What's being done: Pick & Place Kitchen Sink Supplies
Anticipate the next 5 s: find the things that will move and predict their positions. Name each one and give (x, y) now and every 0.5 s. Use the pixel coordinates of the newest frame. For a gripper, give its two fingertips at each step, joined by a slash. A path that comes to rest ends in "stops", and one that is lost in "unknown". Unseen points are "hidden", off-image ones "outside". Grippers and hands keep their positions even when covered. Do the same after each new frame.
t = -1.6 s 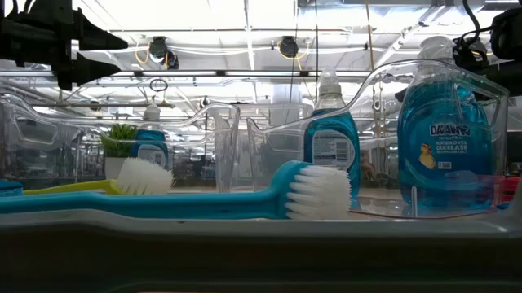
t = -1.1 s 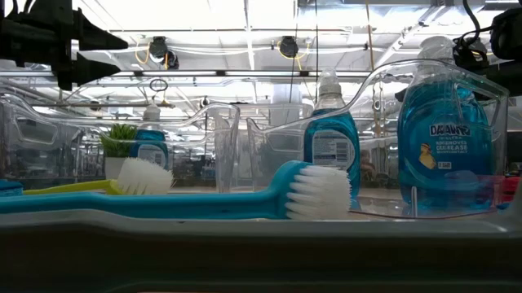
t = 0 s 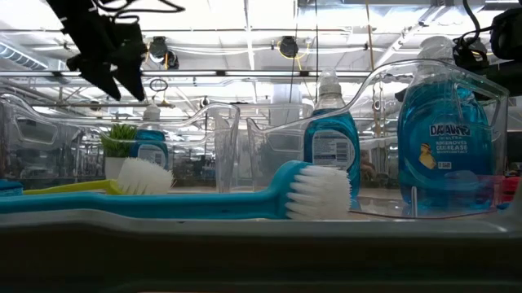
blue dish soap bottle: (150, 151) (151, 151) (152, 151) (153, 151) (163, 159) (178, 172) (188, 180) stops
robot's left gripper: (126, 101)/(147, 101) (136, 135)/(157, 133) (151, 137)/(171, 138) (151, 134)/(171, 136) (156, 135)/(165, 135) (171, 114)/(175, 115) (181, 106)/(185, 105) (185, 151)/(198, 148) (183, 180)/(191, 182) (180, 187)/(187, 192) (173, 185)/(183, 192)

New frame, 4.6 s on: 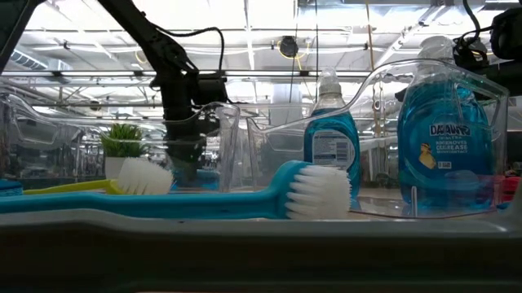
blue dish soap bottle: (192, 179) (190, 178) (190, 114) (189, 50) (187, 2) hidden (237, 0) (234, 2) (234, 6) stops
robot's left gripper: (178, 187)/(185, 193) (173, 185)/(183, 192) (157, 173)/(159, 178) (167, 99)/(172, 99) outside outside outside outside outside (263, 2)/outside (263, 3)/outside
robot's right gripper: (398, 100)/(401, 102) (398, 100)/(401, 102) (398, 100)/(401, 102) (398, 100)/(401, 102) (398, 100)/(401, 102) (397, 95)/(399, 98) (394, 103)/(396, 109) outside outside outside outside

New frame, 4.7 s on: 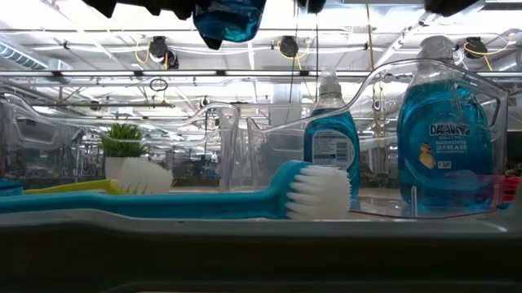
blue dish soap bottle: (231, 6) (231, 7) (230, 7) (230, 10) (249, 23) (297, 53) (319, 86) (325, 76) (343, 77) (353, 72) (352, 46)
robot's left gripper: (263, 3)/outside (263, 4)/outside (263, 5)/outside (262, 8)/outside (258, 13)/outside outside (223, 2)/outside (223, 3)/outside stops
robot's right gripper: outside outside outside outside outside (281, 10)/(284, 21) (297, 60)/(300, 68) (294, 66)/(295, 74) (328, 51)/(323, 58) (334, 65)/(326, 74) outside/(321, 4)

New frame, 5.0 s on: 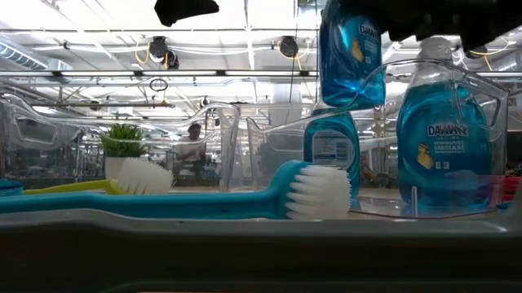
blue dish soap bottle: (352, 46) (354, 85) (355, 112) (338, 110) (337, 122) (346, 133) (352, 132) stops
blue Dawn bottle with duck label: (443, 134) (438, 134) (430, 134) (413, 131) (405, 127) (400, 125) (392, 125) stops
blue soap bottle with white label: (331, 142) (331, 142) (331, 142) (322, 142) (311, 142) (306, 142) stops
robot's left gripper: (222, 6)/outside (222, 11)/outside (221, 13)/outside (221, 13)/outside (221, 14)/outside (219, 18)/outside (144, 59)/(135, 28) outside outside outside outside
robot's right gripper: outside/(321, 4) (333, 38)/(322, 47) (327, 83)/(316, 89) (320, 75)/(307, 86) (304, 92)/(291, 104) (308, 67)/(289, 89) outside outside outside outside outside

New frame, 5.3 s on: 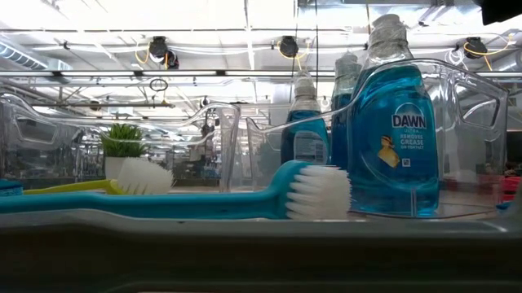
blue dish soap bottle: hidden hidden hidden (59, 34) (99, 26) (149, 16) (178, 9) (185, 14) (250, 7) (375, 4) (405, 39)
robot's left gripper: outside outside outside outside (51, 46)/(43, 28) outside outside outside outside outside outside
robot's right gripper: outside outside outside outside outside outside outside outside/(149, 0) outside outside (392, 33)/(379, 43)

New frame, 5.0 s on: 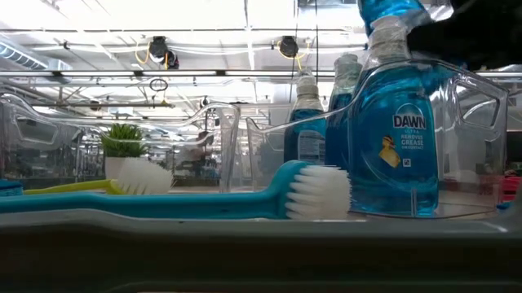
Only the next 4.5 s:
blue dish soap bottle: (348, 133) (348, 133) (348, 133) (348, 133) (348, 133) (348, 133) hidden (329, 137) stops
blue dish soap bottle: (405, 39) (381, 52) (381, 52) (381, 52) (381, 52) (365, 60) (330, 92) (340, 122) (359, 134) (359, 134)
robot's left gripper: outside outside outside outside (343, 21)/outside (357, 16)/outside (323, 53)/(333, 39) (319, 63)/(330, 46) (306, 38)/outside outside
robot's right gripper: (392, 33)/(379, 43) (370, 55)/(357, 63) (369, 51)/(356, 59) (370, 51)/(357, 59) (370, 51)/(357, 59) (370, 51)/(357, 60) outside/(356, 19) outside outside outside

